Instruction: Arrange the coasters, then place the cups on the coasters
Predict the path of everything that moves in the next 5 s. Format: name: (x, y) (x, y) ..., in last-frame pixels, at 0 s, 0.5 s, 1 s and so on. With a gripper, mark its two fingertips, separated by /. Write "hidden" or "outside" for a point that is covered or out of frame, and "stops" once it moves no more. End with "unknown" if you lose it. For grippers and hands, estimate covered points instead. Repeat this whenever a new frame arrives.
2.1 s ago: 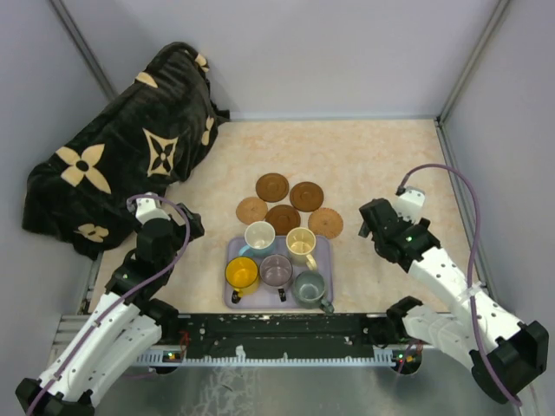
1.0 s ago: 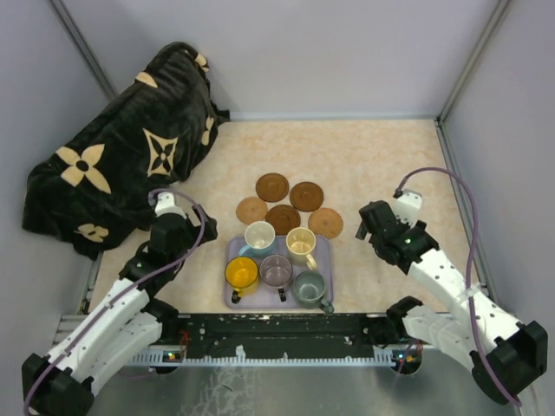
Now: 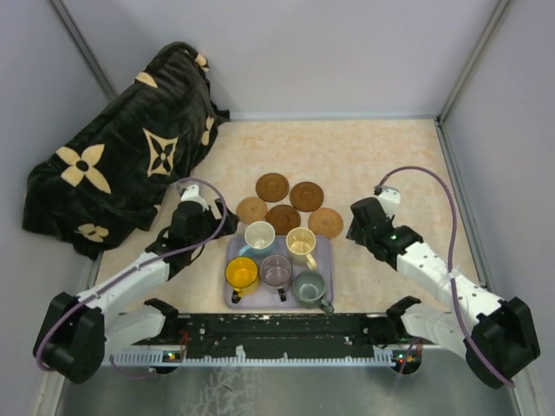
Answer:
light cork coaster: (251, 210) (251, 210) (251, 210) (253, 209) (252, 203) (243, 194) (235, 184) (230, 179) stops
light woven coaster: (325, 223) (325, 223) (325, 223) (325, 222) (330, 219) (345, 210) (360, 201) (371, 192) (378, 186) (379, 185) hidden
robot's left gripper: (214, 223)/(237, 218) (237, 213)/(237, 213) (245, 207)/(245, 207) (249, 210)/(249, 210) (251, 206)/(251, 206) (230, 199)/(230, 199) (229, 185)/(229, 185) (225, 181)/(225, 181) (224, 178)/(224, 178) (220, 164)/(222, 163) (246, 182)/(253, 182)
robot's right gripper: (354, 230)/(368, 234) (336, 226)/(347, 229) (327, 217)/(328, 217) (325, 223)/(325, 223) (326, 223)/(326, 223) (348, 216)/(348, 216) (372, 198)/(372, 198) (379, 184)/(379, 184) (388, 180)/(388, 180) (382, 149)/(394, 154) (328, 178)/(331, 178)

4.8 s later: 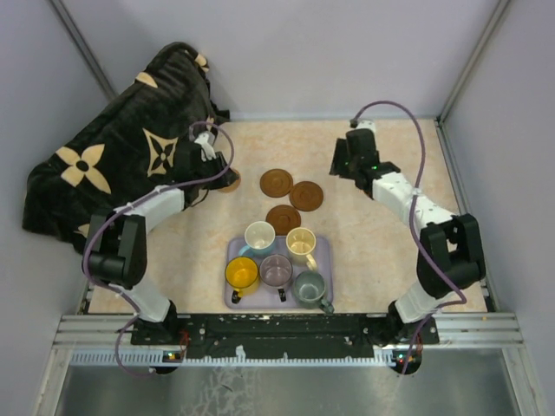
dark brown wooden coaster: (277, 183) (277, 183) (277, 183) (277, 183) (274, 183) (266, 184) stops
dark brown wooden coaster: (306, 196) (306, 196) (306, 196) (319, 192) (338, 188) (345, 188) (345, 188) hidden (345, 188) stops
dark brown wooden coaster: (283, 219) (283, 219) (283, 219) (283, 219) (283, 219) (283, 219) (283, 219) (283, 219) (283, 219) (287, 212) (295, 200)
robot's left gripper: (231, 177)/(238, 176) (260, 183)/(267, 182) (266, 178)/(274, 178) (275, 184)/(282, 184) (271, 183)/(279, 183) (260, 183)/(268, 182) (263, 171)/(273, 172) (247, 198)/(256, 197) (235, 202)/(242, 201) (233, 206)/(241, 204) (238, 206)/(246, 205)
robot's right gripper: (334, 166)/(347, 168) (315, 190)/(317, 190) (307, 198)/(308, 198) (318, 193)/(319, 193) (348, 187)/(349, 187) (347, 188)/(348, 188) (335, 165)/(337, 165) (294, 195)/(295, 195) (284, 220)/(285, 220) (284, 214)/(285, 213) (302, 191)/(303, 191)

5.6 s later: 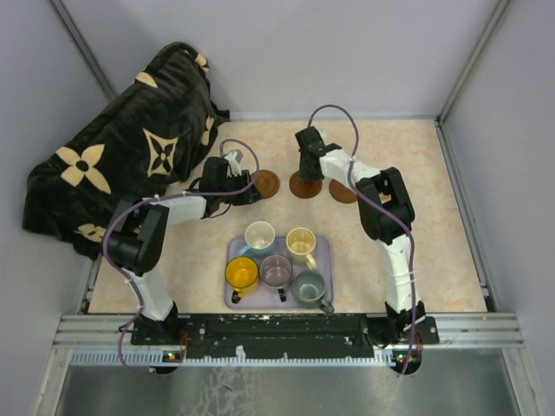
robot's left gripper: (255, 197)/(263, 196) (259, 191)/(266, 191) (259, 188)/(267, 187) (258, 184)/(266, 184) (257, 179)/(265, 179) (259, 176)/(266, 175) (263, 176)/(270, 175) (264, 172)/(272, 172) (247, 172)/(255, 171) (236, 179)/(246, 178) (234, 182)/(243, 181)
robot's right gripper: (306, 180)/(307, 180) (305, 180)/(306, 180) (300, 177)/(301, 177) (298, 177)/(300, 177) (298, 177)/(301, 177) (312, 176)/(315, 176) (327, 184)/(330, 185) (343, 182)/(346, 182) (347, 189)/(350, 190) (344, 186)/(346, 186) (341, 181)/(344, 181)

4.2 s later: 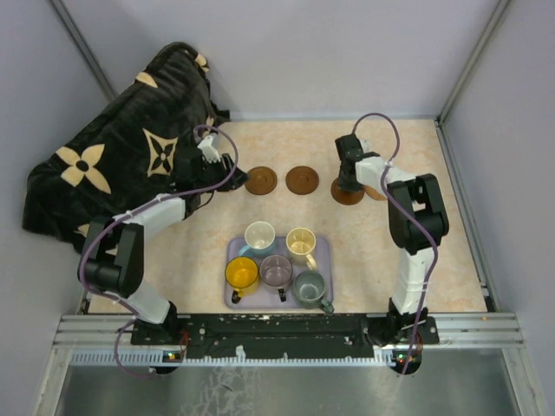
robot's left gripper: (240, 177)/(249, 176) (235, 182)/(245, 180) (233, 182)/(243, 181) (232, 184)/(242, 182) (231, 184)/(240, 183) (229, 187)/(238, 185) (224, 189)/(234, 186) (216, 189)/(226, 185) stops
robot's right gripper: (346, 190)/(349, 191) (343, 183)/(345, 184) (341, 180)/(343, 180) (341, 180)/(343, 180) (348, 165)/(351, 165) (386, 185)/(388, 186) (382, 185)/(385, 186) (380, 190)/(382, 191) (381, 183)/(383, 184) (383, 184)/(385, 185) (386, 185)/(388, 186)

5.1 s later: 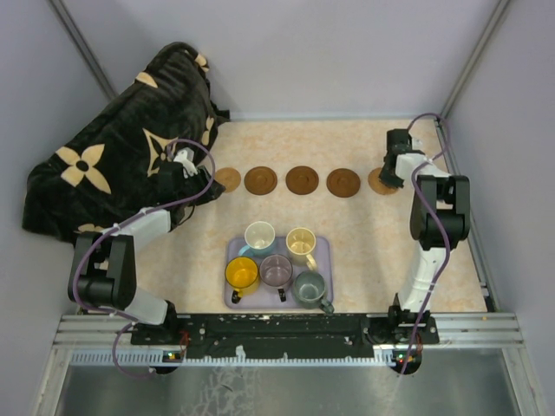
robot's left gripper: (213, 190)/(224, 187) (213, 191)/(224, 188) (213, 191)/(224, 187) (205, 192)/(215, 189) (181, 204)/(203, 196) (178, 212)/(204, 204) (194, 230)/(219, 224) (207, 235)/(232, 231) (205, 238)/(229, 234) (201, 237)/(226, 232) (200, 237)/(225, 232)
robot's right gripper: (388, 186)/(390, 187) (387, 184)/(390, 185) (389, 165)/(392, 166) (373, 181)/(388, 186) (391, 165)/(421, 179) (374, 184)/(406, 195) (340, 221)/(370, 222) (313, 253)/(338, 249) (305, 256)/(322, 253) (302, 261)/(315, 258) (308, 261)/(310, 261)

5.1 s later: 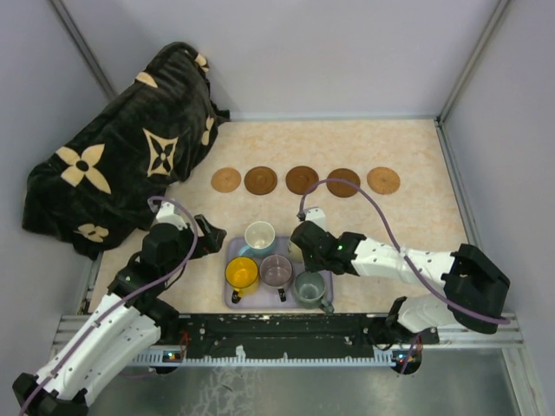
cream mug: (302, 246) hidden hidden hidden (390, 164) (389, 163) (389, 163) (389, 164) (389, 166) stops
robot's right gripper: (308, 261)/(311, 260) (322, 235)/(325, 234) (370, 189)/(374, 189) (386, 186)/(389, 186) (388, 175)/(391, 175) (388, 176)/(391, 176) (389, 176)/(392, 176) (388, 178)/(392, 178) (388, 179)/(391, 180) stops

